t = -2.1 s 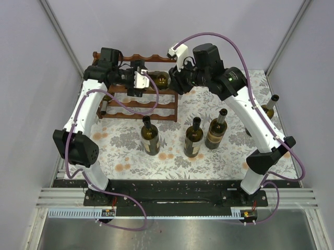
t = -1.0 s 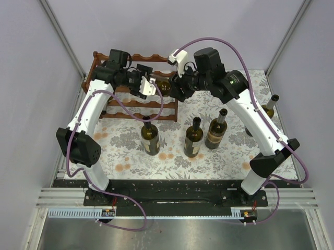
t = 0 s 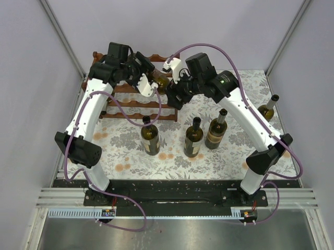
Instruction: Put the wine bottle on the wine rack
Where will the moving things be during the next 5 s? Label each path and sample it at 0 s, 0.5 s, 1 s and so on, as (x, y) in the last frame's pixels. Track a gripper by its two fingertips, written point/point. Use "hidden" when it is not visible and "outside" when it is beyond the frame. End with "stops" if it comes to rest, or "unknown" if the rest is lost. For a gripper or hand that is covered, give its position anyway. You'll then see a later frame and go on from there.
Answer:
dark green wine bottle: (159, 82) (160, 81) (160, 80) (161, 77) (157, 71) (158, 68) (162, 66) (162, 68) (160, 72) (158, 72) (155, 67)
robot's left gripper: (149, 60)/(142, 75) (149, 60)/(142, 74) (149, 59)/(142, 74) (149, 54)/(142, 70) (139, 41)/(133, 58) (114, 24)/(113, 43) (111, 28)/(111, 47) (106, 32)/(106, 51) (100, 33)/(100, 53) (96, 40)/(96, 60) (93, 45)/(92, 65)
robot's right gripper: (168, 105)/(177, 93) (169, 103)/(175, 96) (171, 102)/(176, 97) (170, 99)/(174, 95) (169, 95)/(174, 91) (172, 95)/(178, 91) (173, 90)/(179, 88) (165, 94)/(171, 94) (157, 97)/(163, 98) (156, 95)/(161, 97) (151, 89)/(155, 91)

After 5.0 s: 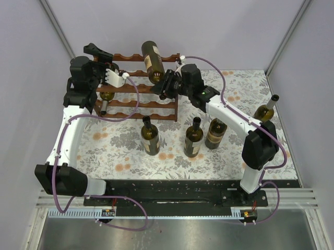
dark green wine bottle: (154, 67) (158, 71) (159, 75) (166, 68) (167, 64) (168, 62) (161, 62) (159, 63) (159, 63) (161, 64) (163, 64)
robot's left gripper: (93, 45)/(92, 65) (94, 50)/(99, 72) (97, 58)/(103, 79) (99, 61)/(104, 82) (100, 61)/(104, 82) (100, 62)/(103, 83) (109, 66)/(110, 87) (107, 62)/(109, 83) stops
robot's right gripper: (151, 89)/(155, 92) (154, 94)/(158, 96) (157, 98)/(162, 100) (163, 91)/(167, 93) (165, 87)/(169, 88) (169, 86)/(173, 87) (159, 85)/(164, 86) (156, 86)/(160, 88) (155, 84)/(159, 87) (156, 86)/(160, 88) (156, 76)/(159, 78)

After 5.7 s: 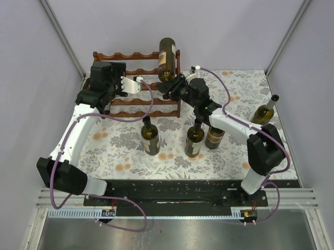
robot's left gripper: (109, 63)/(111, 83) (111, 64)/(112, 83) (111, 64)/(112, 83) (111, 65)/(112, 84) (111, 65)/(112, 84) (110, 65)/(112, 84) (110, 65)/(111, 84) (111, 66)/(112, 84) (111, 68)/(112, 86) stops
robot's right gripper: (157, 85)/(159, 88) (157, 86)/(159, 90) (156, 85)/(158, 89) (156, 80)/(159, 84) (156, 79)/(158, 83) (156, 77)/(158, 82) (156, 77)/(157, 82) (157, 80)/(158, 85) (157, 82)/(159, 87) (157, 86)/(159, 90) (157, 86)/(160, 90)

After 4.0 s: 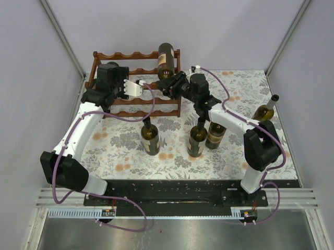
dark green wine bottle: (166, 66) (166, 68) (167, 67) (161, 62) (160, 61) (162, 62) (162, 62) (160, 62) (158, 62) (158, 61) (160, 60)
robot's left gripper: (111, 68)/(112, 86) (111, 69)/(112, 88) (111, 70)/(112, 88) (110, 70)/(112, 88) (110, 71)/(112, 89) (108, 61)/(114, 79) (119, 48)/(136, 63) (146, 65)/(161, 62) (153, 68)/(164, 59) (156, 67)/(164, 59) (160, 66)/(168, 59)

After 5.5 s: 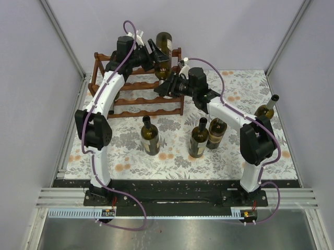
robot's right gripper: (154, 90)/(157, 91) (157, 90)/(161, 92) (162, 91)/(166, 92) (162, 89)/(165, 91) (160, 88)/(164, 90) (162, 87)/(165, 90) (163, 87)/(166, 90) (162, 87)/(166, 90) (162, 86)/(166, 90) (164, 85)/(167, 88) (163, 83)/(167, 88)

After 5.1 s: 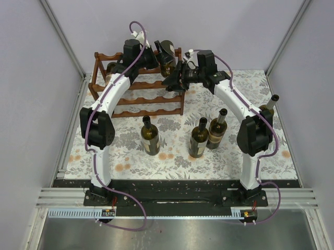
robot's left gripper: (160, 63)/(172, 59) (159, 63)/(172, 59) (160, 64)/(172, 61) (160, 66)/(173, 63) (160, 66)/(173, 63) (160, 65)/(173, 63) (159, 65)/(172, 63) (158, 65)/(171, 62) (157, 67)/(169, 64) (150, 65)/(161, 61) (135, 53)/(145, 50)
robot's right gripper: (162, 83)/(167, 88) (162, 85)/(167, 89) (164, 89)/(169, 93) (166, 95)/(171, 99) (167, 102)/(173, 106) (168, 95)/(174, 97) (171, 94)/(178, 94) (174, 93)/(180, 93) (174, 93)/(181, 93) (175, 90)/(182, 90) (185, 75)/(195, 73)

